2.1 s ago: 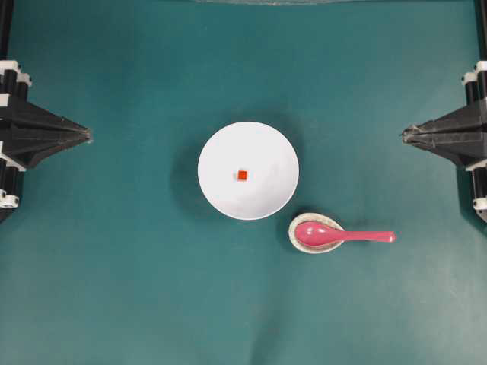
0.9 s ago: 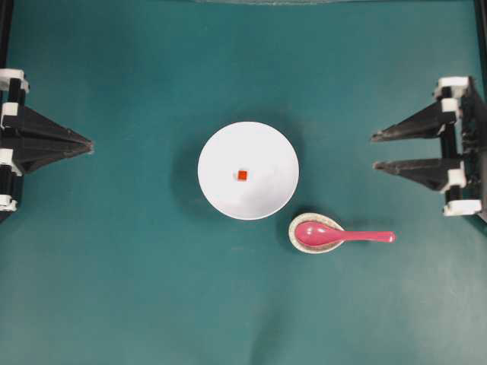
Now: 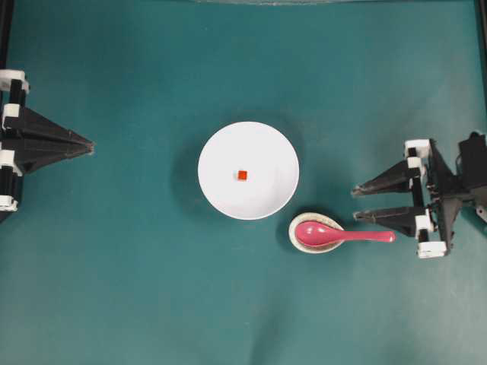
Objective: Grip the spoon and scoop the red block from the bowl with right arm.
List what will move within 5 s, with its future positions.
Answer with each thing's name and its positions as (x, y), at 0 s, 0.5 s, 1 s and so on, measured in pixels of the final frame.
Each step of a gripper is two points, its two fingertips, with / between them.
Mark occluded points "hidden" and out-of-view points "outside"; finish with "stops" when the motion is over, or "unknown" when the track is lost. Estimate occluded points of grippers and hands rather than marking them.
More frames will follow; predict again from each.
robot's right gripper: (362, 222)/(358, 180) (350, 243)/(351, 203) (352, 251)/(352, 211) (350, 246)/(353, 209) (350, 253)/(352, 215) (352, 251)/(354, 213) (353, 252)/(354, 213) (354, 252)/(355, 216) (354, 249)/(355, 218) (354, 247)/(355, 220) (354, 252)/(353, 224)

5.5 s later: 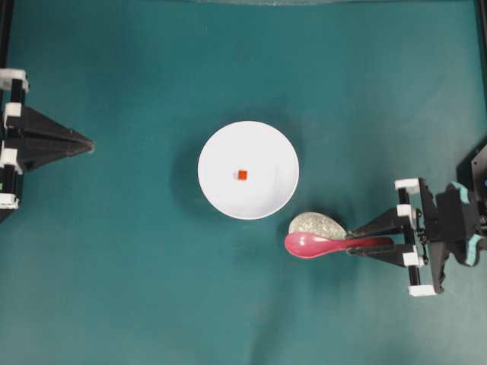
pink spoon: (335, 245) (318, 217) (302, 189) (296, 167) (292, 170) (283, 166) (280, 169) (272, 170) (258, 170) (242, 166) (238, 162)
small red block: (242, 176) (242, 176) (242, 176) (242, 176) (242, 176) (242, 176) (242, 176) (239, 175) (229, 171) (216, 165) (213, 162)
robot's right gripper: (353, 257)/(350, 227) (346, 234)/(344, 203) (330, 199)/(329, 168) (326, 175)/(323, 143) (318, 175)/(314, 144) (304, 170)/(304, 141) (301, 172)/(301, 144) (291, 176)/(291, 149) (270, 174)/(271, 147) (256, 171)/(256, 144) (253, 167)/(253, 140)

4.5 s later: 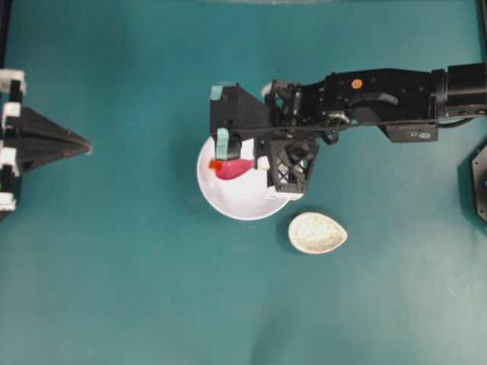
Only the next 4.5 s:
pink spoon: (241, 166) (238, 162) (231, 152) (228, 139) (266, 147) (285, 158) stops
small red block: (215, 165) (213, 162) (207, 152) (203, 138) (238, 144) (258, 155) (258, 156) (257, 155) stops
robot's right gripper: (255, 171)/(256, 144) (253, 167)/(254, 139) (252, 162)/(252, 133) (246, 148)/(248, 117) (291, 160)/(292, 127) (304, 170)/(304, 139) (304, 170)/(305, 138) (304, 169)/(303, 136) stops

